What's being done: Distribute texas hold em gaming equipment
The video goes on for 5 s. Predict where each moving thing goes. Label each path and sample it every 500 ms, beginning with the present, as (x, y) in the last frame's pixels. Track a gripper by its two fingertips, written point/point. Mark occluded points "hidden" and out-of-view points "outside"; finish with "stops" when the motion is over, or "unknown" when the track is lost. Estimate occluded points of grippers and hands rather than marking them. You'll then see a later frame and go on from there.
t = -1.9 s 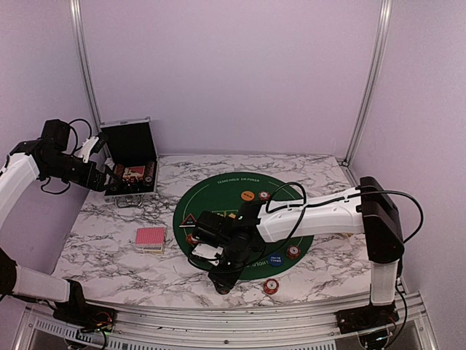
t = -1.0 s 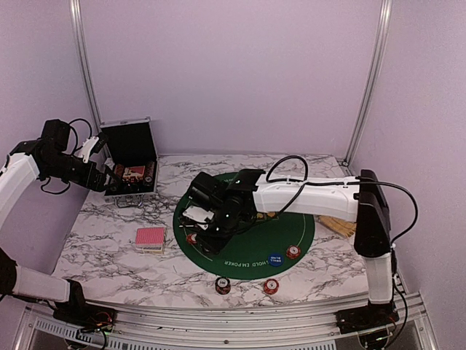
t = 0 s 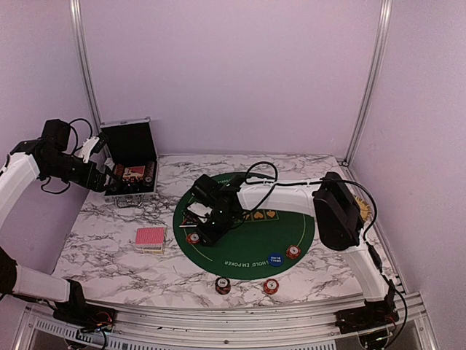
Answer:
robot's right gripper: (203, 244)/(211, 238) (201, 244)/(211, 236) (209, 240)/(224, 227) (220, 286)/(236, 264) (218, 294)/(232, 273) (217, 291)/(228, 273) (218, 292)/(228, 277) (219, 290)/(225, 280) (220, 287)/(226, 277) (225, 239)/(233, 232) (263, 197)/(272, 194)

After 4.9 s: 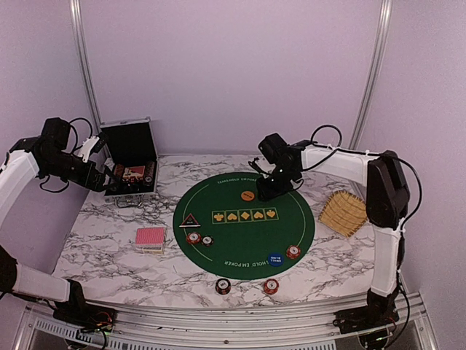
robot's right gripper: (259, 199)/(268, 196) (271, 194)/(279, 192) (271, 196)/(280, 194) (270, 196)/(282, 194) (269, 185)/(283, 182) (222, 254)/(241, 235) (215, 289)/(230, 267) (217, 295)/(229, 275) (218, 295)/(228, 278) (218, 296)/(226, 282) (219, 294)/(225, 284)

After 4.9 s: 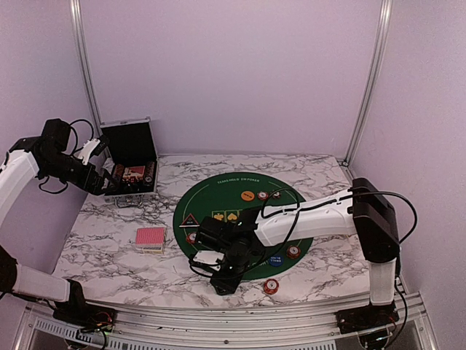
black poker chip stack: (223, 286) (223, 284) (223, 282) (232, 276) (244, 270) (253, 265) stops
robot's left gripper: (101, 179)/(118, 187) (101, 179)/(118, 187) (101, 179)/(118, 187) (102, 181)/(119, 190) (108, 189)/(124, 202) (119, 201)/(131, 219) (129, 219)/(134, 242) (135, 221)/(136, 245) (139, 225)/(135, 249) (141, 226)/(137, 250) (143, 224)/(139, 248)
robot's right gripper: (219, 294)/(225, 283) (220, 294)/(225, 284) (220, 290)/(226, 280) (240, 268)/(248, 260) (250, 268)/(258, 261) (247, 267)/(259, 257) (223, 239)/(243, 225) (208, 228)/(230, 218) (213, 230)/(237, 223) stops

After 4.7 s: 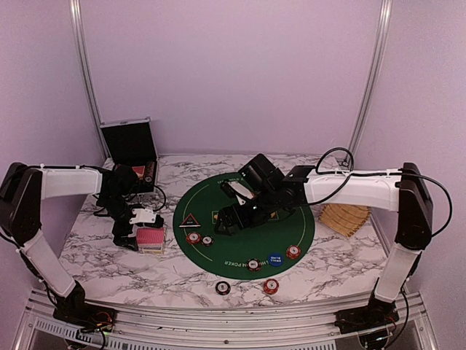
red-backed card deck: (150, 237) (150, 237) (150, 237) (150, 237) (151, 236) (151, 235) (151, 234) (151, 233) (151, 232) (151, 229) (152, 221)
robot's left gripper: (141, 226)/(137, 250) (144, 223)/(139, 248) (144, 226)/(140, 250) (145, 225)/(140, 250) (145, 231)/(141, 247) (145, 230)/(142, 247) (144, 230)/(142, 247) (144, 228)/(142, 245) (144, 227)/(143, 244) (144, 226)/(142, 243) (144, 217)/(144, 235)
robot's right gripper: (215, 231)/(239, 224) (215, 231)/(238, 225) (216, 230)/(239, 224) (220, 233)/(242, 228) (220, 232)/(241, 229) (218, 230)/(237, 227) (208, 231)/(226, 232) (193, 228)/(208, 231) (185, 225)/(199, 231) (182, 223)/(195, 230) (178, 218)/(189, 227)

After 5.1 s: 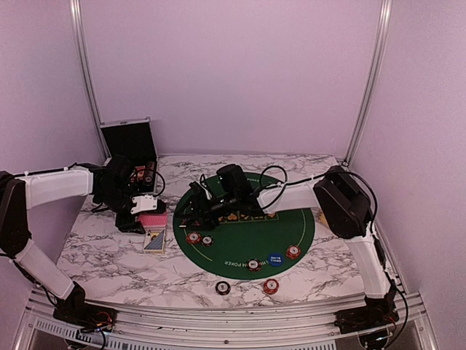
red-backed card deck: (152, 219) (155, 215) (159, 214) (163, 214) (167, 214) (172, 214) (176, 215) (179, 215) stops
robot's left gripper: (145, 216)/(144, 233) (147, 212)/(146, 229) (152, 211)/(151, 228) (155, 211)/(154, 228) (160, 211)/(159, 228) (164, 211)/(163, 228) (170, 203)/(168, 230) (180, 204)/(176, 229) stops
robot's right gripper: (177, 216)/(187, 226) (173, 209)/(182, 221) (173, 208)/(180, 220) (173, 209)/(179, 220) (172, 208)/(178, 218) (174, 210)/(176, 214) (176, 212)/(178, 215) stops

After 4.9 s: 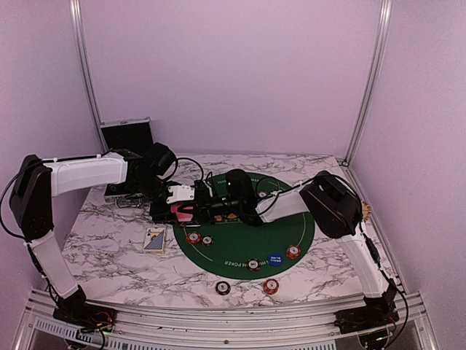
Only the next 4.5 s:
robot's right gripper: (180, 211)/(181, 213) (180, 211)/(181, 214) (180, 213)/(181, 215) (180, 214)/(181, 216) (181, 215)/(182, 217) (180, 212)/(182, 217) (180, 212)/(181, 214) (180, 212)/(181, 215) (181, 213)/(182, 216) (182, 212)/(186, 223)

